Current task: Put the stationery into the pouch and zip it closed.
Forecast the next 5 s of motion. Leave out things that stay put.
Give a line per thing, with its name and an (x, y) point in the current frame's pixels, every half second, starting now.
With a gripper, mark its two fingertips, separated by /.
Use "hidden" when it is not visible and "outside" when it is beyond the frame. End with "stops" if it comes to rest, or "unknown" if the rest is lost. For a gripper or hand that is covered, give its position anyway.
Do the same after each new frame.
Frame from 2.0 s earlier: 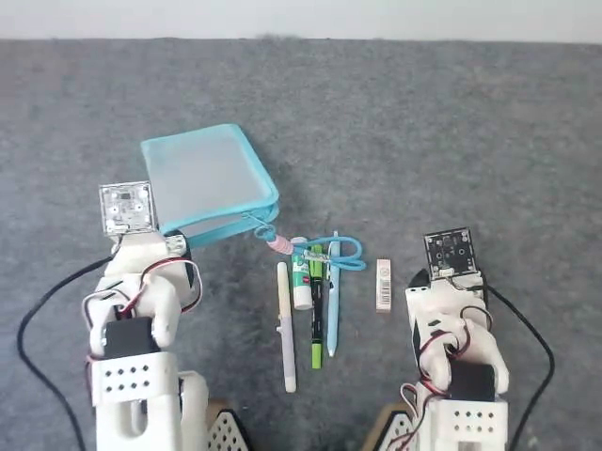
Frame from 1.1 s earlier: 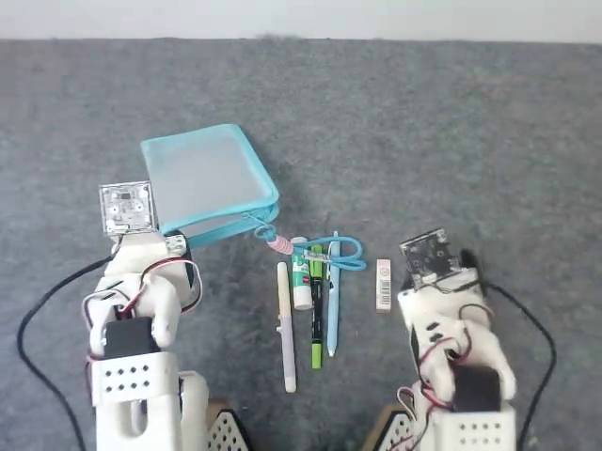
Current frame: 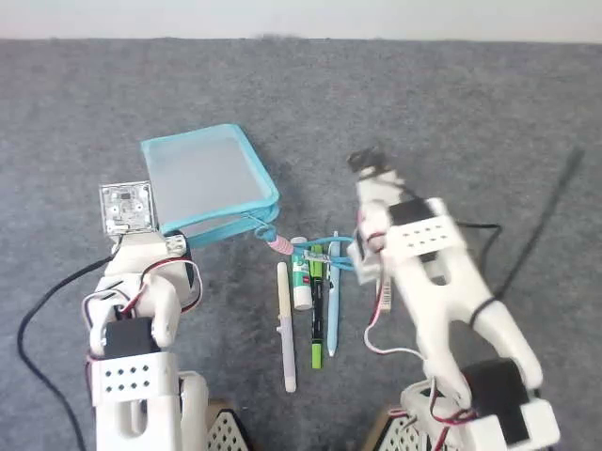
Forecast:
blue mesh zipper pouch: (209, 184) (209, 184) (209, 184) (209, 184) (209, 184) (207, 184) (198, 181) (197, 179) (206, 180) stops
pink eraser: (384, 286) (384, 286) hidden hidden hidden hidden hidden (267, 293) (231, 311) (219, 317) (219, 317)
right gripper: (369, 274)/(414, 259) (369, 289)/(404, 279) (374, 288)/(391, 284) (376, 264)/(392, 257) (300, 260)/(314, 248) (249, 249)/(262, 237) (227, 228)/(240, 216) (209, 215)/(231, 195) (253, 180)/(286, 157) (316, 213)/(351, 192) (336, 271)/(367, 254)

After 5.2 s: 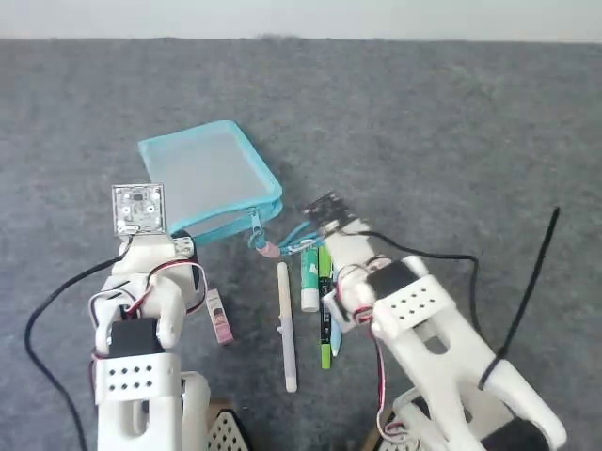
blue mesh zipper pouch: (209, 181) (209, 181) (209, 181) (216, 182) (231, 183) (238, 184) stops
light blue pen: (337, 294) (337, 294) (335, 295) (341, 289) (345, 284) (345, 284) (344, 284) (344, 283) (345, 282) (347, 282) (359, 278)
left gripper: (166, 227)/(174, 227) (166, 227)/(174, 227) (166, 227)/(174, 227) (167, 218)/(175, 218) (167, 202)/(176, 203) stops
right gripper: (334, 296)/(362, 280) (325, 303)/(349, 288) (326, 305)/(342, 295) (338, 293)/(354, 284) (347, 286)/(371, 276) (343, 287)/(371, 274) (334, 296)/(359, 284) (336, 294)/(357, 285) (339, 293)/(354, 286) (343, 291)/(354, 287) (355, 287)/(367, 283)

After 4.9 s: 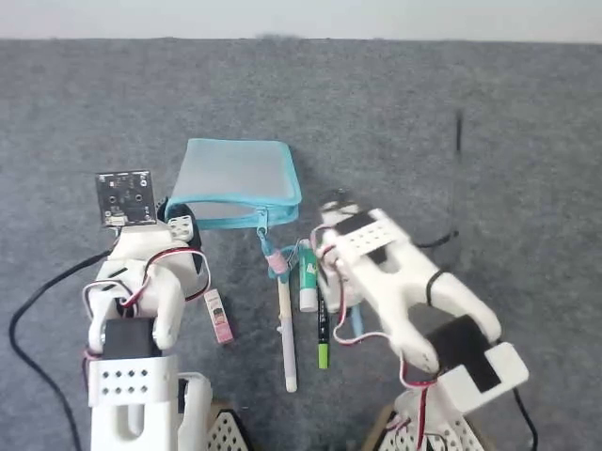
blue mesh zipper pouch: (237, 184) (237, 184) (237, 184) (237, 184) (238, 184) (238, 184) (254, 181) (272, 187) (266, 186) (243, 183) (230, 180)
light blue pen: (352, 282) (376, 270) (390, 266) (386, 260) (336, 263) (287, 266) (303, 250) (302, 230) (273, 204) (250, 184) (241, 172)
left gripper: (167, 198)/(176, 200) (167, 198)/(176, 200) (167, 198)/(176, 200) (168, 199)/(176, 201) (169, 200)/(178, 202) (170, 202)/(179, 204) (207, 217)/(216, 218) (231, 228)/(239, 230) (222, 226)/(230, 228) (184, 210)/(193, 212) (166, 203)/(175, 205)
right gripper: (347, 290)/(358, 287) (373, 280)/(385, 276) (386, 272)/(397, 269) (380, 262)/(391, 258) (330, 265)/(340, 259) (280, 268)/(289, 259) (297, 252)/(306, 244) (301, 239)/(310, 230) (276, 225)/(291, 214) (303, 230)/(328, 216) (314, 259)/(340, 244)

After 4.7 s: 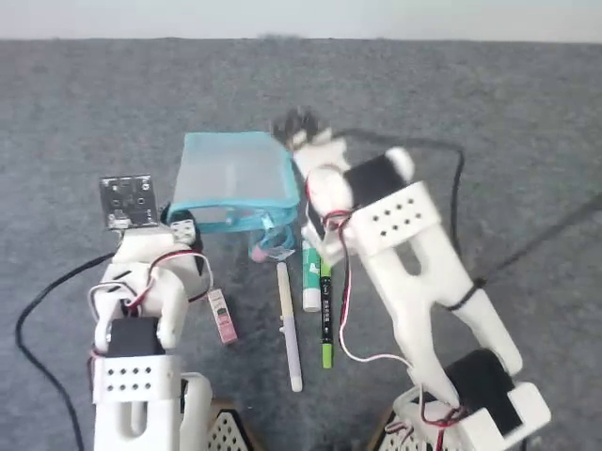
blue mesh zipper pouch: (234, 182) (227, 178) (218, 176) (211, 176) (218, 176) (218, 176) (218, 176) (218, 176) (220, 175) stops
light blue pen: (241, 176) (241, 169) (234, 164) (226, 161) (235, 160) (235, 160) (235, 160) (235, 160) (237, 159) stops
green and black marker: (326, 305) (326, 305) (334, 304) (352, 296) (385, 269) (372, 271) (377, 265) (382, 259) (351, 253) (311, 247) (277, 241)
right gripper: (313, 232)/(342, 216) (314, 276)/(339, 262) (323, 292)/(341, 283) (342, 282)/(354, 277) (374, 254)/(386, 249) (366, 272)/(386, 265) (373, 271)/(389, 264) (380, 270)/(392, 263) (353, 266)/(363, 258) (316, 261)/(326, 252) (284, 255)/(294, 245)

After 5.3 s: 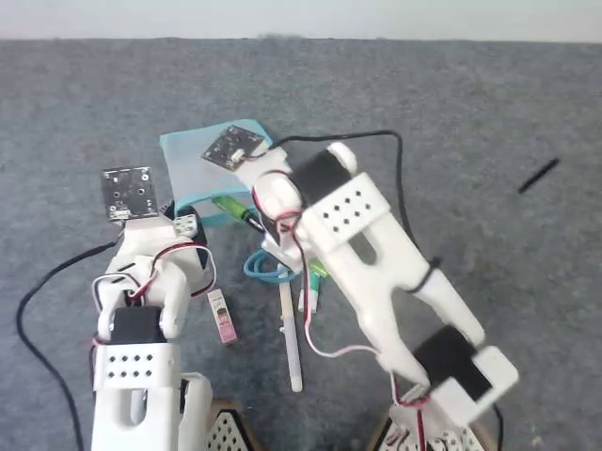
blue mesh zipper pouch: (224, 173) (224, 173) (222, 172) (221, 171) (219, 171) (216, 169) (219, 170) (212, 174) (217, 172) (222, 171) (222, 171)
green and black marker: (270, 236) (249, 207) (218, 175) (218, 172) (217, 169) (215, 166) (216, 166) (203, 163) (210, 163) (216, 163) (216, 163)
green and white glue stick: (311, 276) (311, 276) (311, 276) (309, 274) (307, 272) (305, 269) (307, 270) (317, 273) (316, 262) (314, 250) hidden
right gripper: (277, 249)/(286, 240) (253, 217)/(263, 208) (239, 187)/(265, 170) (258, 217)/(284, 201) (278, 247)/(304, 231) (292, 269)/(317, 254) (290, 269)/(312, 256) (305, 273)/(323, 264) (306, 265)/(323, 255) (308, 257)/(324, 245) (263, 239)/(278, 226)

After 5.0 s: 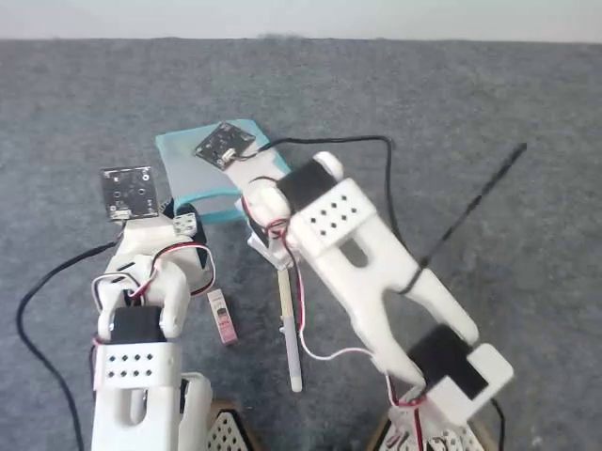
blue mesh zipper pouch: (222, 171) (233, 173) (260, 179) (254, 177) (275, 184) (254, 180) (233, 177) (230, 175) (222, 172) (214, 170) (213, 171)
light blue pen: hidden hidden hidden hidden hidden hidden (274, 164) (266, 160) (253, 154) (243, 153) (243, 153)
green and black marker: (216, 163) (222, 163) (248, 167) (246, 163) (266, 163) (250, 162) (234, 160) (229, 158) (219, 155) (211, 154) (210, 155)
green and white glue stick: hidden (276, 238) (297, 227) hidden (276, 207) (240, 189) (205, 171) (202, 169) (195, 166) (186, 166) (185, 166)
left gripper: (172, 199)/(181, 201) (194, 207)/(202, 209) (227, 220)/(235, 222) (230, 221)/(239, 223) (230, 221)/(239, 223) (197, 210)/(206, 212) (164, 200)/(172, 202) (166, 200)/(174, 202) (166, 201)/(175, 202) (161, 200)/(169, 201) (158, 201)/(167, 202)
right gripper: (263, 239)/(278, 226) (263, 237)/(278, 225) (286, 225)/(302, 215) (277, 213)/(302, 198) (293, 198)/(325, 182) (285, 253)/(313, 236) (277, 307)/(301, 289) (283, 306)/(299, 295) (276, 297)/(295, 284) (274, 290)/(299, 272) (306, 278)/(333, 262)

